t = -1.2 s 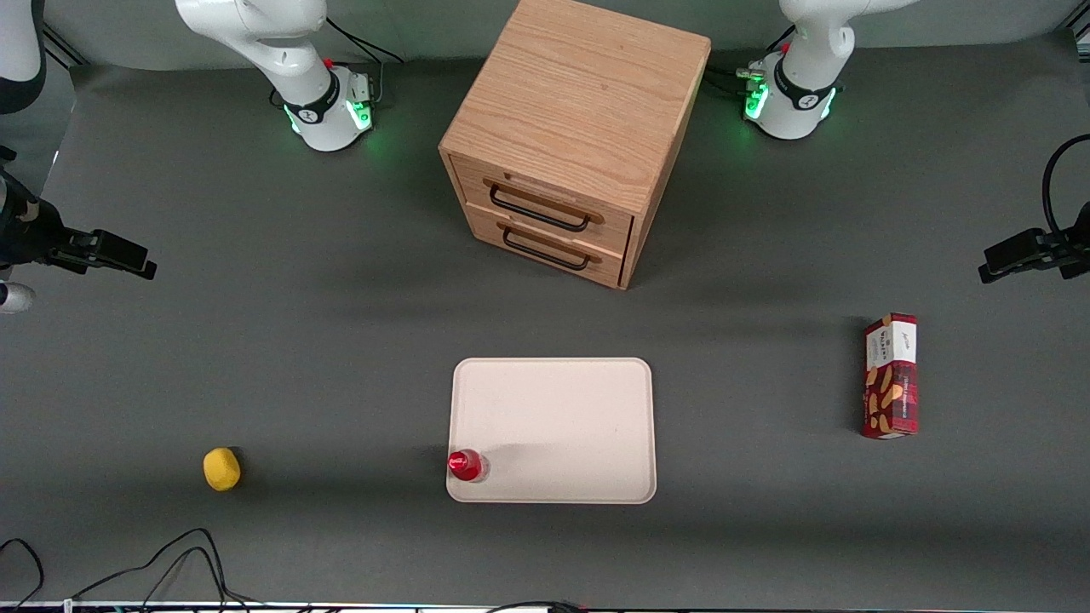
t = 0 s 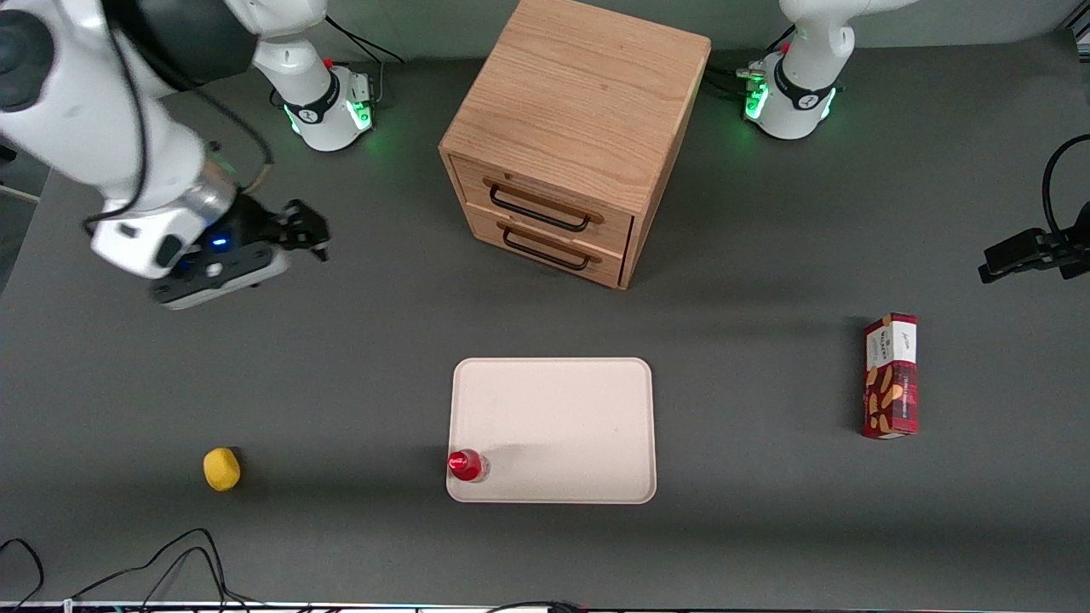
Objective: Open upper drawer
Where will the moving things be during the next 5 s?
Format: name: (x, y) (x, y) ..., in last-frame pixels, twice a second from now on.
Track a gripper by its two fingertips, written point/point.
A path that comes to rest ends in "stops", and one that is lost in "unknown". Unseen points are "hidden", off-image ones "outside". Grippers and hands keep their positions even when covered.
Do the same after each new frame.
wooden upper drawer with black handle: (569, 140) (569, 140) (569, 140) (569, 140) (569, 140) (569, 140) (569, 140) (563, 154) (553, 176) (544, 198) (536, 217)
gripper: (259, 280)/(323, 256) (408, 244)/(459, 204) (471, 247)/(502, 195) (493, 250)/(518, 197) (507, 257)/(529, 205) (516, 261)/(537, 211) (515, 265)/(535, 216) (507, 282)/(528, 233) (498, 302)/(520, 254) (481, 325)/(504, 276) (469, 344)/(494, 295)

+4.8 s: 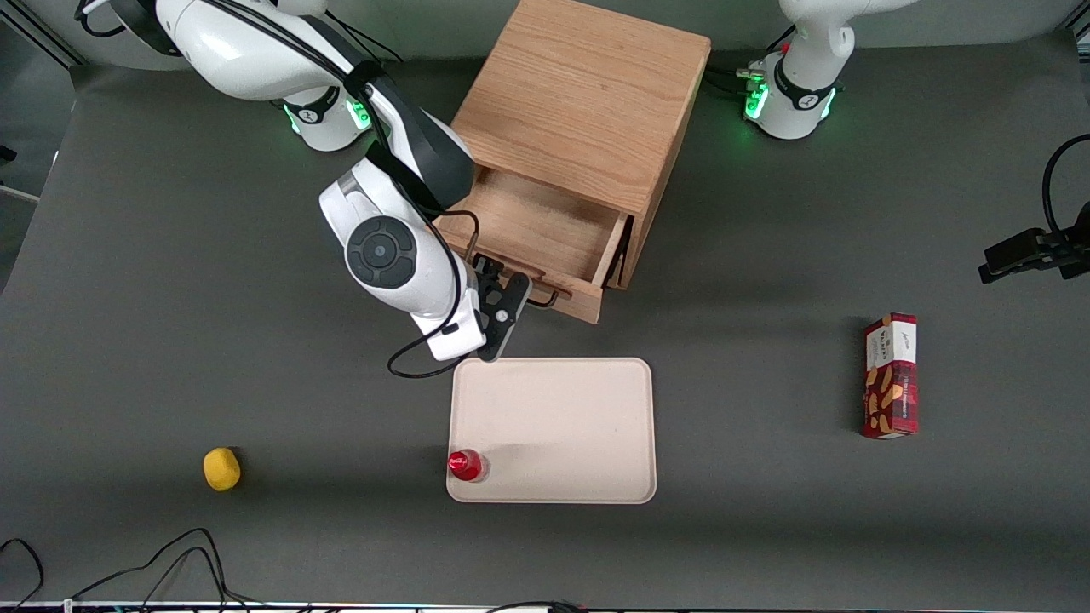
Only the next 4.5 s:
wooden upper drawer with black handle: (538, 211) (532, 227) (528, 236) (522, 249) (517, 262) (513, 271) stops
gripper: (472, 338)/(496, 289) (462, 355)/(488, 306) (454, 365)/(482, 317) (445, 381)/(474, 332) (432, 397)/(463, 347) (428, 404)/(459, 354) (395, 418)/(435, 365) (264, 391)/(326, 351) (142, 299)/(204, 288) (151, 274)/(210, 275)

